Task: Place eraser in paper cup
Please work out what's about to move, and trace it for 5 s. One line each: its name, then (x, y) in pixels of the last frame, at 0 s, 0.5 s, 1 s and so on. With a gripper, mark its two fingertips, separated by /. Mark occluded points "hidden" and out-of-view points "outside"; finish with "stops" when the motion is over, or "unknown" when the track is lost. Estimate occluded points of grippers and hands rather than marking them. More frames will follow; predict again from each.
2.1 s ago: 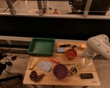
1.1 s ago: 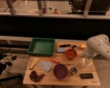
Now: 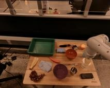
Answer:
robot's right gripper: (86, 64)/(83, 52) (86, 64)/(83, 52) (86, 65)/(83, 52) (88, 66)/(85, 53) (89, 69)/(85, 56) (90, 73)/(86, 58) (92, 78)/(86, 63) (91, 82)/(86, 66) (90, 81)/(85, 66) stops

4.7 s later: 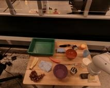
black eraser: (87, 76) (87, 76) (87, 76) (87, 76) (87, 76) (87, 76) (87, 76) (87, 76) (87, 76) (87, 77) (87, 78)
robot's right gripper: (90, 81)/(85, 66) (90, 81)/(85, 66) (90, 81)/(85, 66) (90, 81)/(85, 66) (94, 83)/(89, 68) (92, 84)/(87, 69) (92, 85)/(87, 71) (91, 85)/(87, 71) (90, 85)/(86, 71) (89, 83)/(86, 73) (88, 80)/(87, 76)

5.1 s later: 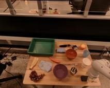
black eraser: (87, 79) (88, 78) (88, 75) (89, 71) (90, 67) (90, 64) (89, 62) (88, 61) (87, 62) stops
robot's right gripper: (88, 80)/(87, 76) (88, 78)/(87, 74) (88, 75)/(87, 71) (88, 71)/(87, 67) (90, 67)/(89, 63) (90, 64)/(89, 61) (89, 62)/(88, 59) (89, 61)/(88, 58) (87, 61)/(86, 58) (86, 61)/(86, 58) (87, 63)/(85, 56)

